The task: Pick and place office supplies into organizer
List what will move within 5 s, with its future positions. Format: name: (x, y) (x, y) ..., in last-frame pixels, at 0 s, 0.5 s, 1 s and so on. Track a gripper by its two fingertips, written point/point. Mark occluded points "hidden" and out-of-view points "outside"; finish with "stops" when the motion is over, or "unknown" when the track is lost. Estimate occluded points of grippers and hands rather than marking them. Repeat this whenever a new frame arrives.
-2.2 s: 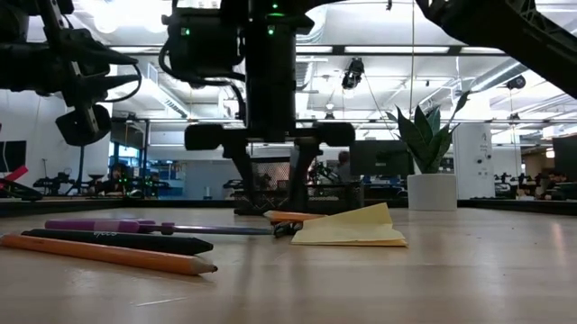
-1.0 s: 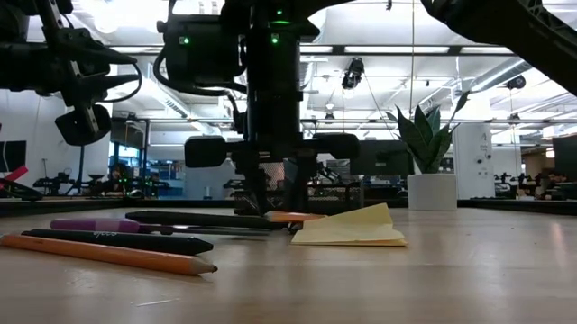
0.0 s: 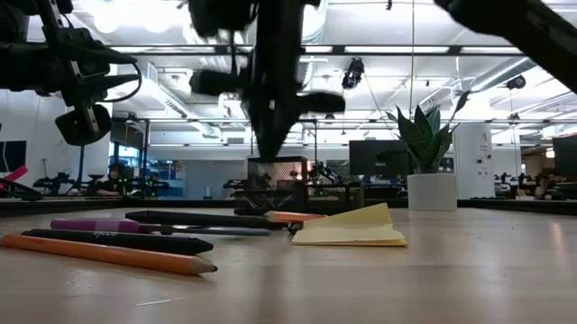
small binder clip: hidden hidden hidden (258, 193) (263, 179) (270, 161) hidden hidden hidden hidden hidden
robot's left gripper: (137, 77)/(135, 66) (137, 77)/(135, 66) (137, 77)/(135, 66) (137, 77)/(135, 66) (139, 49)/(136, 38) (136, 39)/(133, 28) (146, 54)/(144, 44) (145, 53)/(143, 42) (142, 48)/(139, 38) (139, 53)/(137, 42) (137, 51)/(134, 40)
robot's right gripper: (267, 166)/(268, 166) (249, 209)/(273, 209) (262, 224)/(282, 221) (273, 220)/(275, 220) (237, 153)/(238, 153) (268, 167)/(269, 167) (266, 176)/(273, 176) (274, 141)/(269, 144) (247, 182)/(235, 183) (215, 208)/(209, 206) (229, 210)/(229, 209)

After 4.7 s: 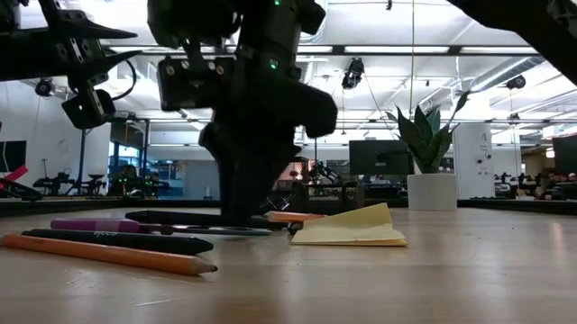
black pen: (206, 220) (206, 220) (206, 220) (210, 220) (217, 208) (222, 144) (275, 102) (286, 119) (295, 135) (301, 146) (301, 155)
gray and black pen: (295, 227) (295, 227) (295, 227) (301, 226) (312, 224) stops
orange pencil: (304, 218) (304, 218) (304, 218) (310, 220) (322, 225) stops
yellow sticky notes: (352, 228) (352, 228) (352, 228) (358, 228) (371, 229) stops
robot's left gripper: (139, 52)/(136, 41) (137, 52)/(134, 41) (136, 51)/(133, 40) (136, 51)/(133, 40) (136, 49)/(133, 37) (130, 29)/(126, 18) (123, 2)/outside (125, 4)/outside stops
robot's right gripper: (236, 226)/(227, 222) (226, 205)/(230, 205) (241, 218)/(233, 213) (255, 236)/(246, 233) (249, 233)/(250, 233) (201, 131)/(204, 132) (298, 106)/(299, 106) (309, 105)/(308, 104) (310, 127)/(309, 126) (316, 141)/(314, 139) (320, 151)/(318, 150)

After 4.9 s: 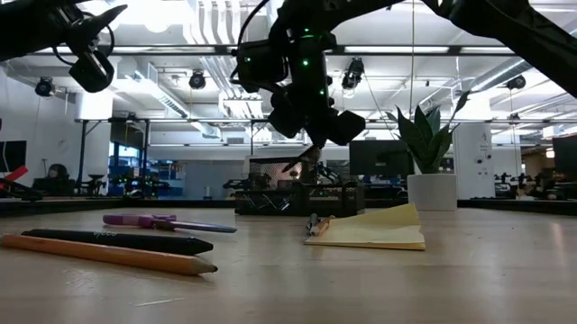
black pen: (303, 155) (294, 154) (283, 173) stops
gray and black pen: (312, 224) (312, 224) (312, 224) (312, 224) (310, 224) (307, 224) (279, 200) (233, 161) (235, 145) (250, 136) (265, 150)
orange pencil: (322, 225) (322, 225) (322, 225) (322, 225) (322, 225) (322, 225) (333, 225) (352, 226) stops
yellow sticky notes: (371, 229) (371, 229) (371, 229) (371, 229) (371, 229) (371, 229) (382, 230) (402, 231) stops
robot's left gripper: (125, 7)/outside (125, 7)/outside (124, 6)/outside (125, 7)/outside (125, 10)/outside (126, 11)/(120, 1) (125, 11)/(120, 0) (125, 11)/(120, 0) (125, 11)/(119, 0) (127, 16)/(121, 5) (129, 23)/(124, 13)
robot's right gripper: (320, 147)/(319, 146) (312, 147)/(309, 144) (309, 139)/(305, 134) (260, 141)/(271, 144) (287, 191)/(312, 190) (295, 227)/(316, 225) (301, 231)/(305, 230) (227, 172)/(230, 172) (246, 82)/(247, 82) (250, 108)/(252, 108) (258, 129)/(260, 129)

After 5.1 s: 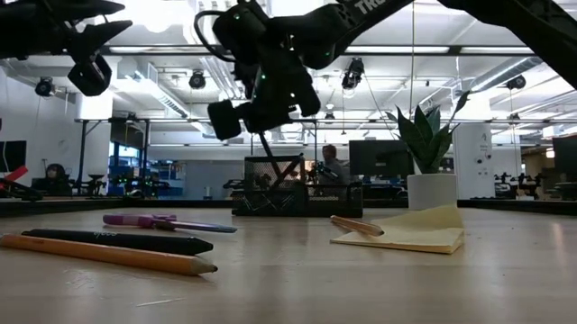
gray and black pen: (269, 154) (266, 174) stops
orange pencil: (356, 226) (356, 226) (356, 226) (356, 226) (356, 226) (362, 225) (312, 221) (271, 118) (260, 90) (267, 116) (276, 142)
yellow sticky notes: (406, 231) (406, 231) (406, 231) (406, 231) (406, 231) (406, 231) (350, 229) (331, 223) stops
robot's left gripper: (130, 23)/(125, 13) (133, 27)/(129, 17) (132, 24)/(128, 15) (132, 26)/(128, 16) (131, 31)/(127, 21) (131, 30)/(127, 20) (131, 29)/(127, 20) (131, 26)/(126, 16) (131, 26)/(127, 17) (133, 31)/(129, 22) (135, 38)/(132, 29)
robot's right gripper: (259, 130)/(261, 129) (254, 131)/(268, 127) (282, 147)/(300, 147) (340, 198)/(367, 196) (335, 227)/(365, 225) (350, 241)/(358, 240) (297, 222)/(297, 222) (261, 134)/(263, 135) (258, 77)/(259, 77) (258, 109)/(260, 109) (272, 132)/(273, 132)

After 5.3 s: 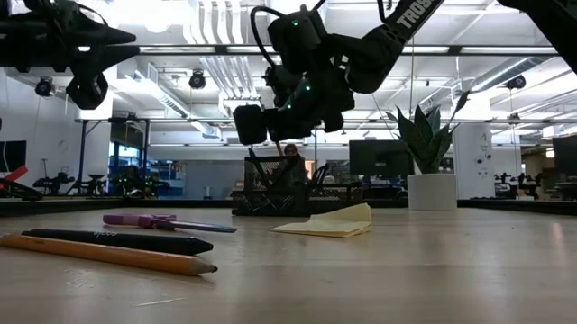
purple scissors: (165, 222) (165, 222) (165, 222) (165, 222) (165, 222) (167, 222) (216, 221) (215, 221) (213, 205) (239, 131) (282, 99)
orange pencil: (279, 149) (268, 169) (264, 171) stops
robot's left gripper: (137, 51)/(135, 43) (137, 49)/(134, 40) (136, 54)/(134, 45) (119, 41)/(114, 30) (114, 5)/outside (114, 5)/outside (114, 4)/outside (114, 1)/outside outside outside outside
robot's right gripper: (273, 139)/(275, 139) (268, 147)/(276, 144) (195, 158)/(210, 164) (140, 178)/(159, 181) (134, 198)/(157, 199) (142, 221)/(164, 219) (181, 239)/(193, 236) (185, 241)/(193, 239) (183, 217)/(190, 216) (243, 92)/(249, 93) (294, 68)/(299, 68)

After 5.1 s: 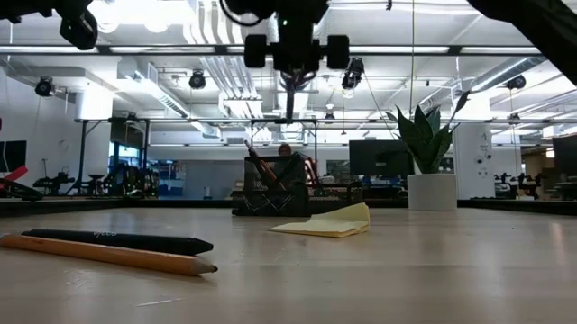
purple scissors: (290, 93) (283, 121) (282, 131) (280, 140) (279, 149) (279, 149) (279, 149) (279, 149) (274, 148) (267, 146) (266, 146)
robot's left gripper: outside outside outside (118, 3)/outside (119, 5)/outside (122, 6)/outside (128, 24)/(127, 16) (128, 28)/(128, 21) stops
robot's right gripper: (295, 74)/(300, 74) (290, 100)/(294, 100) (287, 112)/(292, 112) (282, 124)/(294, 122) (262, 105)/(279, 102) (306, 113)/(320, 113) (314, 117)/(323, 118) (292, 135)/(299, 137) (275, 135)/(280, 137) (268, 124)/(273, 127) (275, 119)/(280, 121)

